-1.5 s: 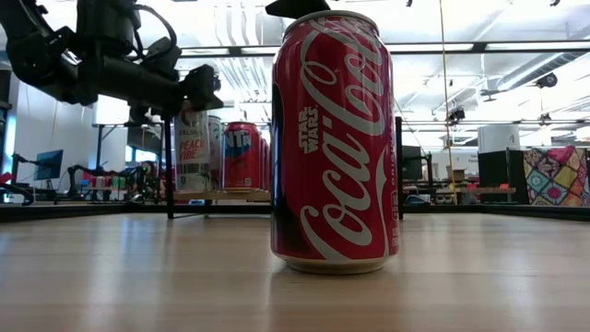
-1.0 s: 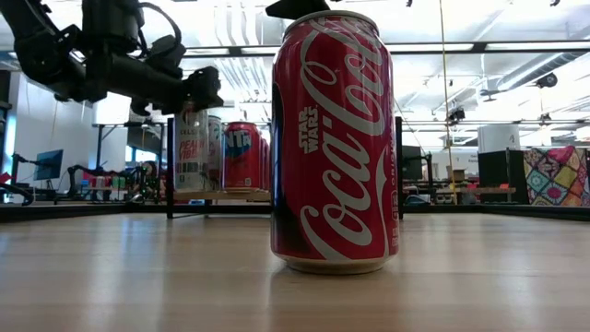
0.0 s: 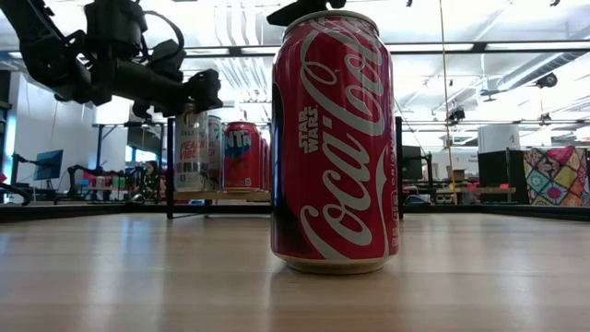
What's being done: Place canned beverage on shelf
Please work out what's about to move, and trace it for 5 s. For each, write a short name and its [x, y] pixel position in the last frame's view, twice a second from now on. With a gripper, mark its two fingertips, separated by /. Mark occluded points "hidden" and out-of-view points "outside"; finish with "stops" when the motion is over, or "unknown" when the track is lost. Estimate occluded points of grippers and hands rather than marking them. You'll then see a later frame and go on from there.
robot's left gripper: [205, 106]/[221, 104] [205, 105]/[221, 102] [206, 105]/[223, 101] [210, 108]/[227, 105] [211, 108]/[227, 105] [209, 108]/[229, 105] [205, 98]/[225, 94] [198, 78]/[217, 73] [192, 52]/[208, 54] [179, 84]/[181, 87] [187, 114]/[187, 115]
robot's right gripper: outside/[266, 20] outside/[266, 22] outside/[266, 22] outside/[266, 23] outside/[267, 26] outside/[267, 26] outside/[266, 25] outside/[265, 23] outside/[276, 25] [286, 1]/[285, 39] [283, 5]/[284, 40]

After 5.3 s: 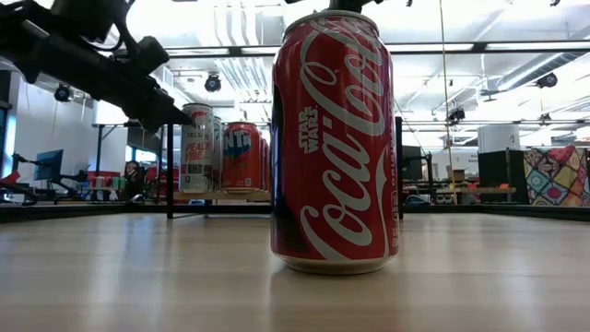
red Coca-Cola Star Wars can: [335, 143] [335, 143] [335, 143] [335, 143] [335, 143] [335, 143] [335, 143] [333, 144] [324, 148] [308, 78] [293, 30]
robot's left gripper: [190, 118]/[190, 119] [188, 119]/[188, 119] [185, 94]/[185, 94] [181, 31]/[181, 31] [180, 25]/[180, 25] [175, 23]/[175, 23] [180, 36]/[180, 36] [185, 39]/[185, 39] [186, 45]/[186, 45] [187, 32]/[186, 28] [235, 23]/[235, 13]
robot's right gripper: [283, 5]/[284, 40] [273, 11]/[280, 37] outside/[279, 5] outside outside/[322, 22] outside/[341, 30] outside/[374, 42] [319, 54]/[371, 97] [290, 108]/[345, 134] [295, 70]/[329, 89] [284, 6]/[306, 17]

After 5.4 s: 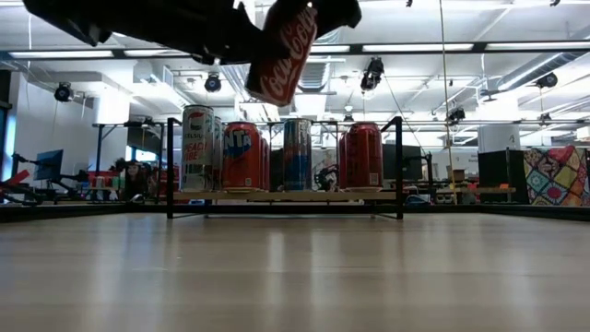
red Coca-Cola Star Wars can: [283, 52] [267, 67] [260, 52] [253, 36] [245, 20] [237, 20] [228, 19] [224, 11] [223, 1] [230, 2] [231, 5]
robot's left gripper: [272, 54]/[286, 54] [281, 69]/[290, 62] [271, 53]/[277, 44] [268, 58]/[274, 51] [268, 13]/outside outside [234, 1]/outside outside outside outside outside
robot's right gripper: [275, 32]/[292, 47] [265, 36]/[281, 63] [253, 8]/[269, 43] [249, 1]/[270, 44] outside outside outside/[281, 19] outside outside outside outside

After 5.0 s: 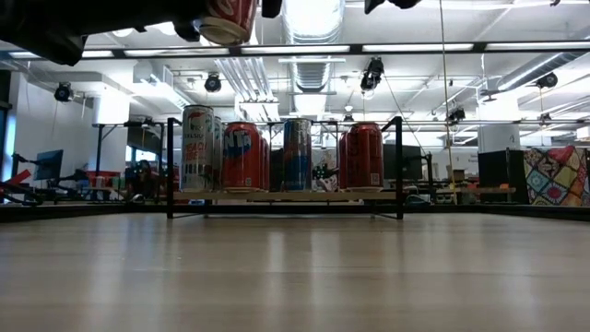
red Coca-Cola Star Wars can: [231, 5] [240, 12] [246, 24] [262, 24] [280, 27] [294, 48] [307, 69] [323, 83] [341, 97] [358, 110] [356, 133]
robot's left gripper: outside [246, 6]/outside [244, 16]/[258, 0] [244, 20]/[259, 3] outside outside outside outside [201, 1]/[218, 9] [207, 4]/[226, 18] [214, 9]/[233, 24]
robot's right gripper: outside outside outside/[218, 1] outside/[227, 3] outside/[251, 10] [263, 23]/[271, 37] [278, 41]/[286, 49] [301, 69]/[310, 75] [314, 79]/[323, 83] [337, 92]/[347, 95] [342, 111]/[350, 117]

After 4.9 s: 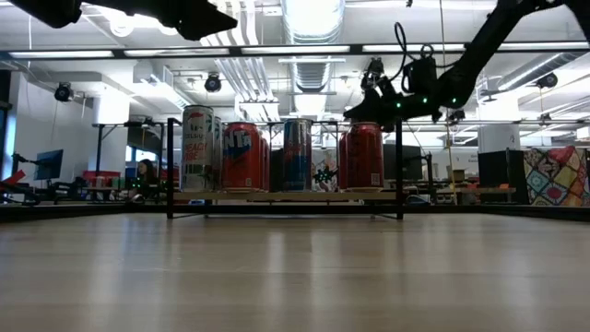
red Coca-Cola Star Wars can: [360, 133] [344, 133] [331, 135] [324, 141] [325, 146] [326, 149] [325, 151] [325, 151] [328, 132] [329, 62] [311, 33]
robot's left gripper: [214, 7]/[233, 23] [211, 8]/[231, 26] [201, 13]/[223, 32] [191, 14]/[213, 36] [185, 10]/[208, 32] [181, 8]/[206, 23] outside/[218, 3] [196, 6]/[219, 14] [205, 6]/[225, 14] [232, 19]/[246, 20] [263, 27]/[272, 19]
robot's right gripper: [344, 108]/[352, 114] [328, 107]/[333, 115] [315, 107]/[318, 115] [306, 112]/[309, 118] [306, 121]/[310, 127] [307, 120]/[309, 125] [305, 123]/[307, 129] [305, 127]/[308, 134] [307, 118]/[310, 125] [312, 35]/[312, 45] outside

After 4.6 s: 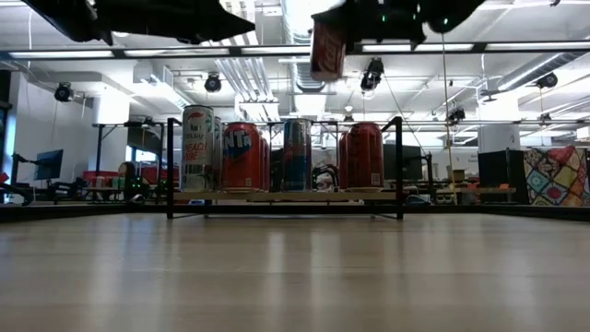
red Coca-Cola Star Wars can: [329, 46] [306, 30] [294, 26] [290, 30] [287, 34] [290, 38] [290, 40] [289, 42] [288, 42] [292, 40] [304, 39]
robot's left gripper: [237, 25]/[251, 26] [271, 30]/[280, 22] [295, 36]/[301, 28] [291, 40]/[298, 35] [289, 45]/[297, 40] [293, 47]/[299, 39] [291, 52]/[298, 42] [290, 54]/[298, 44] [290, 53]/[298, 44] [289, 52]/[299, 42] [270, 30]/[278, 22]
robot's right gripper: [309, 18]/[308, 30] outside outside/[265, 1] outside/[264, 5] outside outside outside/[330, 4] [315, 3]/[309, 16] [288, 19]/[286, 32] [286, 25]/[287, 37] [304, 18]/[308, 30]

